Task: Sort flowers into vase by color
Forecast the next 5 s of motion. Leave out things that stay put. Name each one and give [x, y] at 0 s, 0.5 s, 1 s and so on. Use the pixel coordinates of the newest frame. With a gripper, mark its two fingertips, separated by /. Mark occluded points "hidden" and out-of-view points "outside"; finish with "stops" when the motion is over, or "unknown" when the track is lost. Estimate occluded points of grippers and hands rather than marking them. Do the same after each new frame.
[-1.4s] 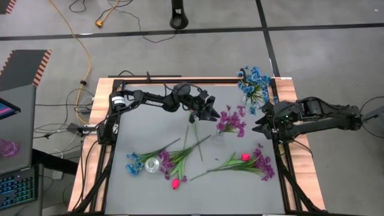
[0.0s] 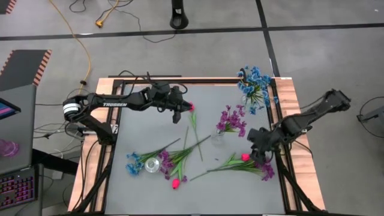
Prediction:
purple flower bunch: [250, 166] [250, 166] [250, 166] [250, 166] [249, 169] [247, 175] [242, 174] [235, 174] [230, 175] [226, 173] [224, 171]
robot's left gripper: [192, 106]/[192, 108] [192, 107]/[192, 109] [191, 107]/[191, 110] [191, 106]/[191, 110] [191, 106]/[191, 110] [192, 110]/[192, 114] [198, 124]/[197, 128] [201, 137]/[199, 142] [201, 145]/[199, 151] [201, 149]/[199, 158] [213, 154]/[211, 161]
robot's right gripper: [250, 157]/[252, 149] [251, 168]/[253, 158] [249, 173]/[250, 163] [249, 172]/[250, 163] [250, 172]/[250, 170] [248, 177]/[248, 175] [243, 174]/[243, 173] [231, 174]/[231, 174] [229, 174]/[229, 173] [224, 170]/[224, 170] [220, 167]/[221, 167]

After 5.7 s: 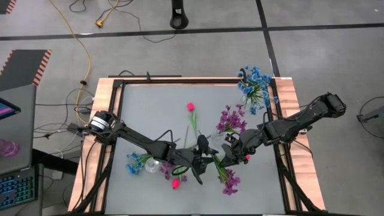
purple flower bunch: [223, 170] [223, 170] [223, 169] [222, 166] [217, 149] [211, 127] [209, 115] [214, 116] [218, 117] [221, 119] [221, 121]
robot's left gripper: [218, 153]/[216, 159] [217, 156]/[217, 156] [217, 156]/[217, 157] [213, 157]/[213, 157] [208, 136]/[208, 136] [205, 121]/[205, 121] [221, 118]/[221, 119] [223, 120]/[223, 121] [223, 122]/[223, 123] [222, 120]/[223, 128] [213, 117]/[214, 126]
robot's right gripper: [220, 167]/[220, 167] [220, 167]/[220, 167] [219, 166]/[221, 167] [226, 168]/[227, 167] [243, 164]/[242, 160] [248, 159]/[247, 154] [246, 157]/[245, 152] [245, 158]/[244, 153] stops

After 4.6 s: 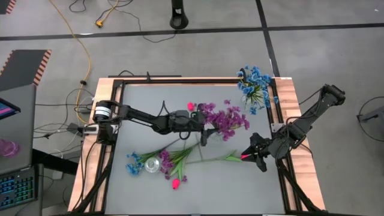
robot's left gripper: [220, 120]/[221, 128] [211, 117]/[212, 126] [203, 125]/[204, 134] [203, 143]/[203, 152] [212, 156]/[212, 165] [220, 156]/[221, 164] [221, 153]/[222, 161] [217, 153]/[218, 161] [216, 156]/[217, 162] [219, 160]/[219, 160] [218, 162]/[218, 162]

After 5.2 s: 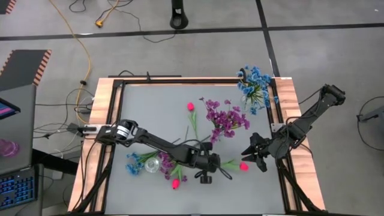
pink tulip: [221, 164] [214, 160] [200, 151] [181, 139] [176, 138] [168, 141] [165, 148] [163, 154] [159, 157] stops
robot's left gripper: [216, 164]/[216, 164] [212, 165]/[212, 165] [190, 150]/[190, 150] [171, 143]/[171, 143] [171, 145]/[171, 145] [163, 148]/[163, 148] [158, 155]/[158, 155] [159, 159]/[159, 159] [159, 159]/[159, 159] [159, 159]/[161, 166] [155, 160]/[157, 168]

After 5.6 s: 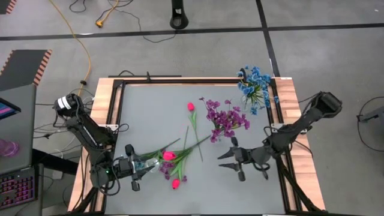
purple flower bunch: [178, 158] [178, 158] [178, 158] [178, 158] [178, 158] [178, 158] [178, 158] [178, 159] [179, 162] [179, 168] [180, 169]
pink tulip: [181, 163] [181, 163] [181, 163] [181, 163] [181, 163] [181, 163] [181, 163] [181, 164] [182, 168] [183, 174] [183, 175]
robot's right gripper: [219, 166]/[218, 159] [201, 166]/[201, 160] [192, 164]/[192, 158] [189, 158]/[188, 153] [190, 154]/[189, 149] [190, 153]/[190, 148] [190, 151]/[189, 149] [190, 151]/[189, 151] [190, 157]/[190, 157] [192, 163]/[192, 162] [189, 167]/[188, 166]

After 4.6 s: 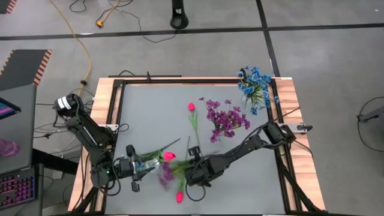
purple flower bunch: [179, 169] [180, 169] [186, 168] [194, 166] [200, 160] [205, 154] [207, 152] [200, 166] [222, 167] [235, 156] [228, 141]
robot's right gripper: [191, 164]/[191, 163] [190, 167]/[190, 166] [198, 167]/[198, 166] [209, 166]/[209, 166] [216, 170]/[216, 169] [223, 160]/[223, 159] [213, 156]/[213, 156] [200, 172]/[200, 171] [219, 159]/[219, 158] [227, 148]/[227, 147] [222, 138]/[222, 137]

